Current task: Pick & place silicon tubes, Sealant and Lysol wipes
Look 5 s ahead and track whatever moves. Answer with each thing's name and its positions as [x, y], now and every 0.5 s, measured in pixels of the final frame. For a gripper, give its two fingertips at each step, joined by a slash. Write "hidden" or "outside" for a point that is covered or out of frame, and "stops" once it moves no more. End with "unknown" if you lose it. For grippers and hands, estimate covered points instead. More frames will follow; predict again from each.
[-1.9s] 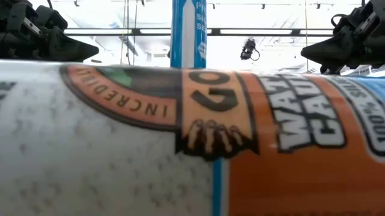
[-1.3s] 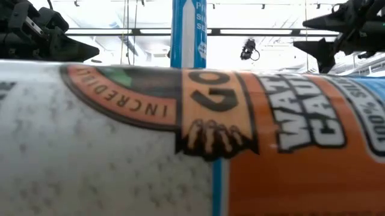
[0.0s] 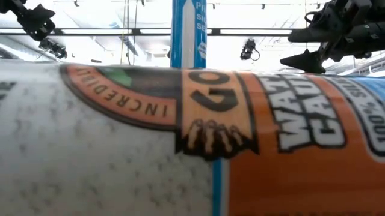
robot's left gripper: [53, 15]/outside outside outside outside outside outside outside outside outside outside outside

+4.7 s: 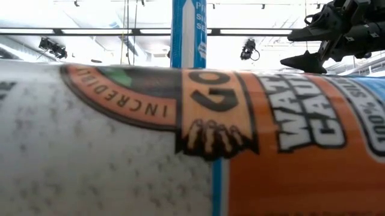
blue and white silicone tube: hidden hidden [134, 41] [137, 65] [140, 86] [142, 88] [144, 87] [146, 88] [149, 89] stops
robot's left gripper: outside outside outside [138, 48]/[135, 45] [137, 66]/[133, 63] [141, 72]/[137, 68] [145, 72]/[141, 68] [146, 72]/[142, 68] [147, 75]/[143, 72] [150, 76]/[145, 73] [145, 74]/[139, 73]
robot's right gripper: [287, 40]/[280, 62] [288, 40]/[280, 62] [287, 40]/[280, 62] [287, 40]/[281, 63] [288, 43]/[281, 65] [288, 43]/[281, 65] [288, 43]/[281, 65] [289, 46]/[282, 68] stops

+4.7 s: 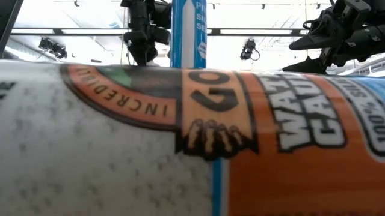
robot's left gripper: [149, 76]/[144, 73] [142, 66]/[136, 65] [132, 26]/[126, 19] outside outside outside outside [197, 12]/outside [198, 23]/outside [197, 21]/outside [200, 24]/outside
robot's right gripper: [289, 48]/[283, 70] [289, 48]/[283, 70] [288, 46]/[282, 69] [294, 36]/[285, 61] [302, 27]/[291, 54] [300, 36]/[290, 62] [296, 42]/[288, 67] [298, 45]/[289, 69] [299, 47]/[290, 72] [300, 51]/[291, 74] [301, 53]/[291, 76]

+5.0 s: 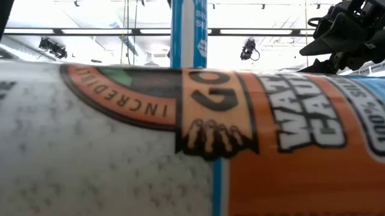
blue and white silicone tube: [189, 38] [185, 41] [185, 41] [185, 41] [185, 41] [184, 40] [184, 39] [177, 34] [166, 26] [156, 18] [153, 35]
robot's left gripper: [200, 24]/outside [197, 21]/outside [191, 15]/outside [198, 19]/outside [198, 30]/outside [195, 22]/outside [195, 21]/outside [185, 6]/outside outside outside [152, 11]/[151, 0]

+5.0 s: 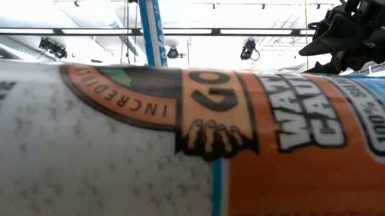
blue and white silicone tube: [153, 35] [147, 46] [149, 58] [152, 62] [158, 73] [159, 80] [161, 78] [162, 78] [163, 80] [166, 85] [164, 85]
robot's left gripper: [152, 11]/[151, 0] [148, 22]/[147, 13] [153, 36]/[153, 28] [159, 40]/[158, 32] [163, 56]/[161, 51] [164, 57]/[162, 51] [165, 56]/[164, 50] [165, 57]/[165, 51] [164, 57]/[165, 51] [169, 65]/[170, 60] [167, 65]/[168, 60]

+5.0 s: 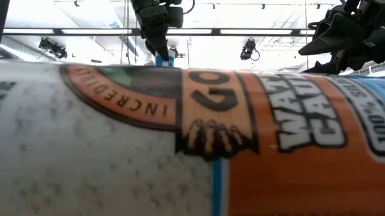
robot's left gripper: [167, 65]/[168, 60] [167, 66]/[167, 60] [166, 66]/[166, 61] [167, 66]/[167, 61] [169, 66]/[168, 60] [170, 68]/[169, 63] [168, 67]/[167, 61] [171, 37]/[172, 29] [169, 8]/outside [155, 6]/outside [149, 8]/outside
robot's right gripper: [300, 53]/[292, 77] [300, 52]/[292, 78] [300, 53]/[292, 78] [300, 53]/[292, 78] [300, 53]/[292, 78] [300, 53]/[292, 78] [300, 53]/[293, 78] [300, 53]/[293, 78] [284, 29]/[277, 53] [260, 53]/[241, 58] [252, 85]/[221, 76]

